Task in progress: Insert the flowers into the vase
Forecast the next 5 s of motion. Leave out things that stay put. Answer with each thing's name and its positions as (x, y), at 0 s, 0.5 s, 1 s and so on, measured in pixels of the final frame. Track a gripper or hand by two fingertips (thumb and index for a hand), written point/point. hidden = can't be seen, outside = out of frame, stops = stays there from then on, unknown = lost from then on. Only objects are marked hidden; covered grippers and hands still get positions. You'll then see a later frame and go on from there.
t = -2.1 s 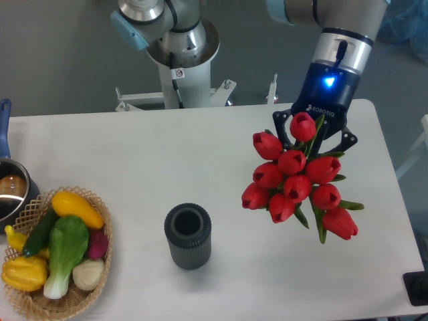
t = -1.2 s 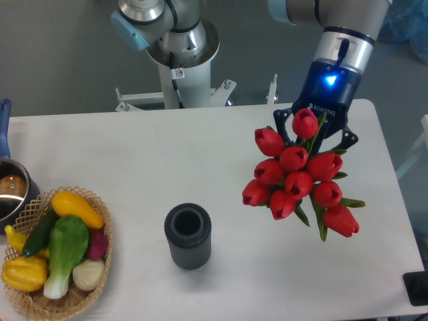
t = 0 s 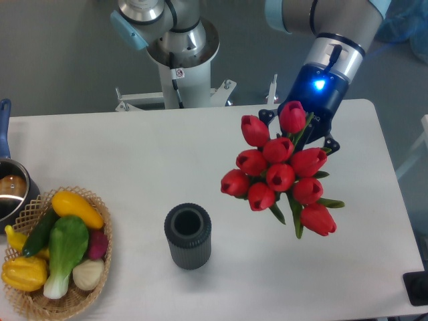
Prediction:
red tulip bouquet: (281, 170) (246, 157) (214, 150) (198, 148) (192, 145) (188, 149) (188, 159) (189, 172) (191, 183) (191, 189) (191, 195)
gripper: (279, 185)/(269, 181) (243, 177)/(234, 171) (205, 192)/(197, 185) (197, 190)/(190, 183) (188, 189)/(182, 182) (184, 191)/(178, 184) (184, 198)/(179, 192) (186, 207)/(181, 200) (188, 214)/(183, 207) (190, 217)/(184, 211) (190, 221)/(185, 215)

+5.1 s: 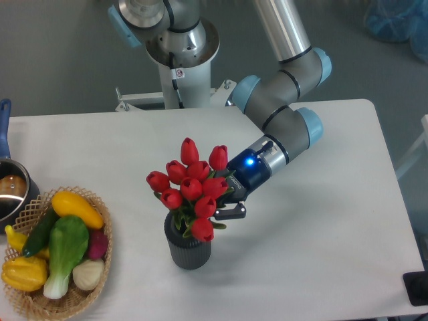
red tulip bouquet: (191, 197) (191, 201) (192, 201) (194, 198) (197, 197) (196, 206) (190, 216) (183, 221) stops
gripper: (190, 222)/(185, 216) (191, 226)/(186, 219) (194, 229)/(186, 219) (195, 230)/(186, 219) (195, 230)/(186, 218) (198, 232)/(187, 219) (202, 235)/(185, 214) (207, 237)/(184, 209) (215, 235)/(188, 204) (243, 214)/(212, 187) (302, 168)/(262, 152)

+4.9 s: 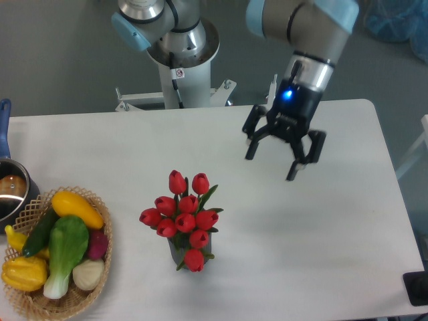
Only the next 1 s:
human hand: outside (171, 304)/(201, 284) (173, 265)/(210, 244)
gripper: (285, 180)/(248, 160) (330, 132)/(288, 123) (348, 88)/(313, 77)

